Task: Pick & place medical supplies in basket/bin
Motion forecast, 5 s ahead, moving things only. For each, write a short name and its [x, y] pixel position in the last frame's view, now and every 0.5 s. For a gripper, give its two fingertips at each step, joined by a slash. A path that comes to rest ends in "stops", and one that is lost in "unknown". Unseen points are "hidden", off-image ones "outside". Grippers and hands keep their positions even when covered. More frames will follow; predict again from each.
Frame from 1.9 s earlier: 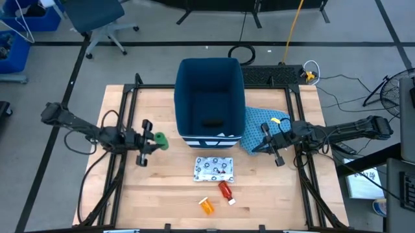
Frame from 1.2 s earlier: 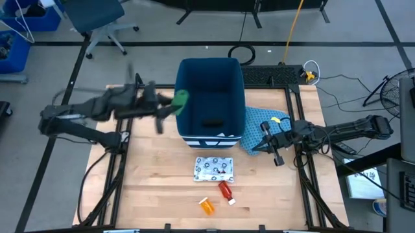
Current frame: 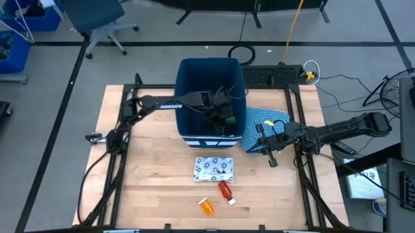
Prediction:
green bottle: [228, 121] [226, 127] [224, 129] stops
robot's left gripper: [224, 122]/[224, 125] [223, 128]/[224, 132] [220, 131]/[220, 134] [220, 119]/[220, 130] [195, 109]/[193, 124] [177, 136]/[177, 136] [172, 140]/[172, 140] [172, 137]/[172, 137] stops
robot's right gripper: [246, 151]/[246, 151] [246, 150]/[246, 150] [246, 150]/[246, 150] [246, 150]/[246, 150] [246, 150]/[246, 150] [247, 150]/[247, 150] [247, 150]/[247, 150] [244, 151]/[244, 151] [241, 179]/[241, 179] [233, 198]/[233, 197] [228, 195]/[233, 188]

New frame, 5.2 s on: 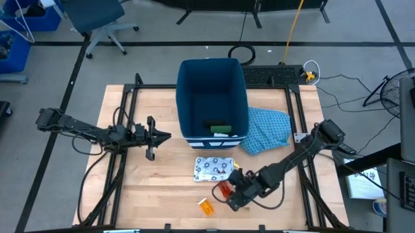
red bottle with white cap: [226, 192] [226, 192] [226, 192] [227, 192] [230, 192] [233, 190] [269, 160] [270, 156] [270, 136] [232, 89] [221, 101]
robot's right gripper: [229, 198]/[234, 191] [225, 206]/[231, 198] [227, 206]/[233, 199] [231, 202]/[234, 198] [233, 206]/[235, 200] [241, 192]/[239, 186] [269, 166]/[267, 159] [269, 163]/[266, 157] [265, 144]/[265, 137] [234, 99]/[236, 93] [208, 86]/[208, 80]

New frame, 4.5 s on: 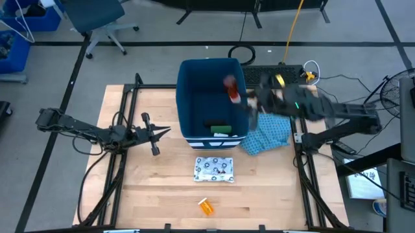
red bottle with white cap: [232, 89] [221, 101] [211, 114] [206, 119] [207, 119] [211, 125] [209, 127] stops
robot's left gripper: [170, 127]/[171, 129] [171, 128]/[171, 129] [171, 129]/[172, 130] [171, 129]/[172, 130] [171, 129]/[172, 130] [171, 129]/[172, 130] [171, 129]/[172, 130] [171, 129]/[172, 130] [171, 129]/[172, 130] [172, 130]/[172, 132] [189, 157]/[188, 159]
robot's right gripper: [234, 99]/[236, 93] [208, 86]/[208, 80] [211, 112]/[210, 107] [217, 125]/[216, 120] [215, 122]/[214, 116] [214, 112]/[214, 103] [234, 93]/[236, 82] [262, 117]/[262, 116] [256, 142]/[256, 142] stops

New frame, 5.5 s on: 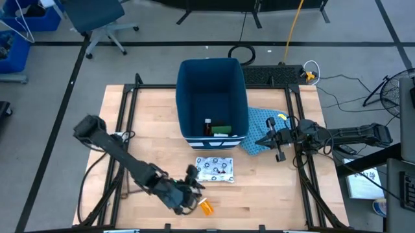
robot's left gripper: [205, 188]/[202, 194] [211, 199]/[201, 212] [211, 201]/[200, 214] [212, 197]/[200, 209] [211, 199]/[198, 210] [209, 200]/[197, 210] [206, 203]/[199, 209] [208, 196]/[201, 203] [209, 193]/[204, 199] [215, 205]/[204, 217] [210, 205]/[201, 214]

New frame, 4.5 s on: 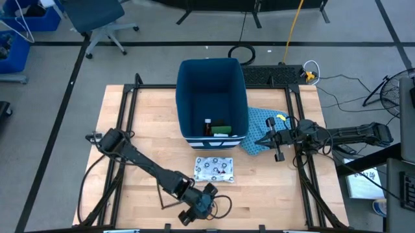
orange pill bottle: hidden hidden hidden hidden [182, 157] [168, 142] [162, 132] [168, 116] [195, 95] [218, 91] [216, 104]
robot's left gripper: [215, 205]/[204, 217] [210, 205]/[201, 214] [208, 203]/[203, 209] [206, 190]/[200, 197] [191, 155]/[186, 163] [169, 128]/[167, 138] [166, 133]/[164, 142] [164, 115]/[164, 123] [199, 87]/[201, 96] [220, 91]/[222, 98] [215, 117]/[215, 124]

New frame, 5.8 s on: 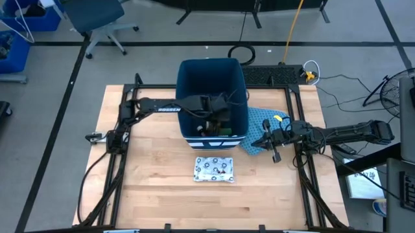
robot's left gripper: [220, 113]/[218, 127] [210, 114]/[206, 128] [180, 138]/[179, 139] [169, 150]/[169, 150] [170, 145]/[170, 146] stops
robot's right gripper: [251, 143]/[251, 143] [251, 144]/[251, 144] [251, 144]/[251, 144] [251, 144]/[251, 144] [253, 146]/[253, 146] [246, 167]/[246, 167] [236, 183]/[236, 178] [233, 185]/[235, 176] [228, 179]/[231, 171] [227, 176]/[227, 176] [241, 171]/[241, 171]

